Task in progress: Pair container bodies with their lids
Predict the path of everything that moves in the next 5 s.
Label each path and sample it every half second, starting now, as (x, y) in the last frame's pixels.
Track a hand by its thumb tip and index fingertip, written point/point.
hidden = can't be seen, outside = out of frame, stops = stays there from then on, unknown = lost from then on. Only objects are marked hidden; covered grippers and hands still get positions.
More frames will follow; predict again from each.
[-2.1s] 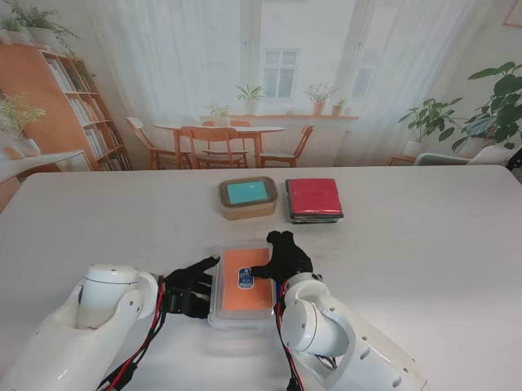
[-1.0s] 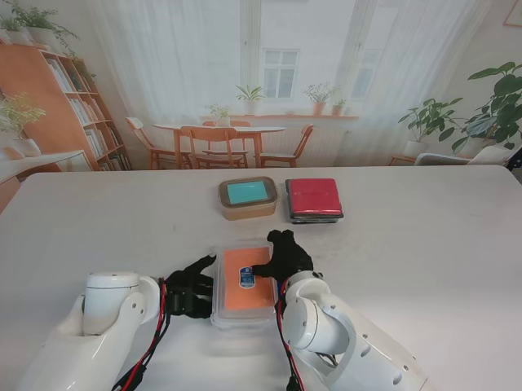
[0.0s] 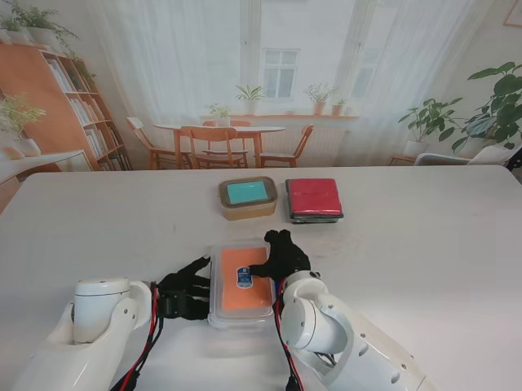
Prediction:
left robot hand: (209, 257)/(218, 283) (206, 256)/(215, 282) (204, 256)/(212, 283) (201, 257)/(211, 283) (196, 258)/(206, 284) (196, 254)/(207, 281) (204, 255)/(211, 282) (214, 256)/(215, 283) (222, 258)/(215, 283) (225, 260)/(212, 281) (228, 260)/(213, 278)

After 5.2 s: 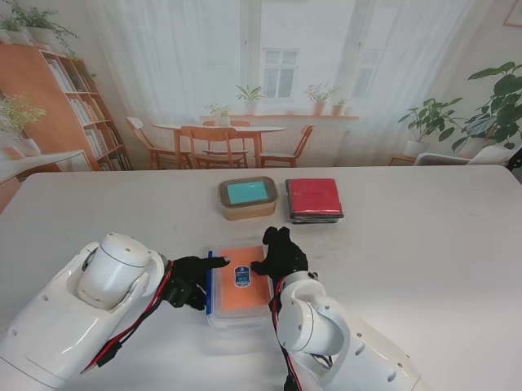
clear container with orange label and blue clips: (239, 284) (237, 282) (230, 281) (214, 278) (199, 275) stops
left robot hand: (229, 260)/(213, 277) (230, 260)/(212, 273) (226, 265)/(206, 269) (211, 266)/(191, 264) (198, 262)/(176, 257) (197, 261)/(176, 255) (196, 260)/(176, 253) (193, 261)/(175, 252) (188, 259)/(171, 251) (181, 251)/(162, 241) (195, 267)/(176, 249)
right robot hand: (251, 266)/(264, 242) (251, 265)/(262, 244) (245, 265)/(256, 245) (229, 262)/(240, 243) (214, 258)/(227, 239) (212, 259)/(225, 238) (210, 260)/(223, 236) (208, 259)/(223, 235) (210, 258)/(230, 232) (226, 256)/(247, 227) (240, 266)/(260, 235)

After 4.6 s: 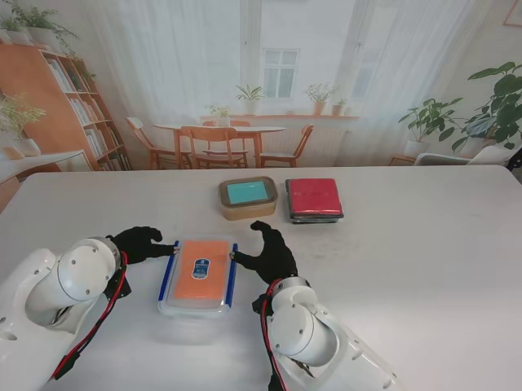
clear container with orange label and blue clips: (198, 276) (199, 276) (199, 276) (199, 275) (202, 272) (199, 271) (187, 267) (169, 256) (156, 252) stops
left robot hand: (179, 249)/(160, 238) (200, 272)/(181, 252) (221, 296)/(202, 266) (227, 311)/(214, 270) (219, 318)/(217, 266) (203, 319)/(212, 267) (177, 312)/(195, 266) (151, 295)/(174, 256) (127, 291)/(153, 252) (135, 279)/(148, 236) (160, 279)/(156, 232)
right robot hand: (231, 255)/(251, 226) (243, 269)/(262, 238) (256, 283)/(274, 249) (262, 290)/(279, 255) (261, 289)/(278, 255) (259, 288)/(277, 255) (257, 286)/(274, 254) (255, 281)/(271, 250) (253, 278)/(269, 248) (256, 279)/(273, 249) (264, 279)/(281, 249)

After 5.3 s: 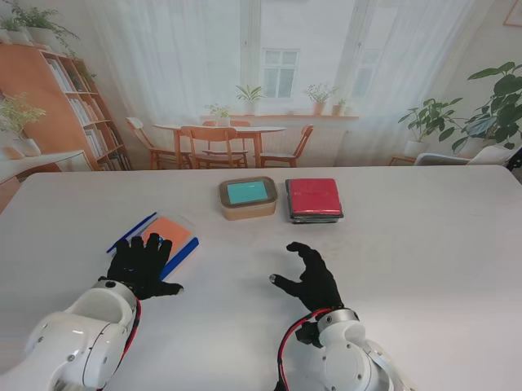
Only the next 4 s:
clear container with orange label and blue clips: (153, 252) (153, 250) (153, 247) (153, 231) (153, 215) (154, 208) (155, 203) stops
left robot hand: (182, 289)/(168, 242) (171, 282)/(165, 238) (161, 274)/(162, 233) (156, 257)/(164, 223) (151, 241)/(167, 214) (148, 233)/(166, 206) (146, 226)/(165, 198) (166, 230)/(176, 200) (203, 243)/(198, 208)
right robot hand: (271, 278)/(287, 248) (270, 277)/(287, 246) (269, 275)/(286, 243) (265, 268)/(281, 238) (260, 261)/(277, 232) (258, 257)/(275, 229) (256, 254)/(273, 226) (258, 253)/(274, 225) (262, 255)/(277, 225)

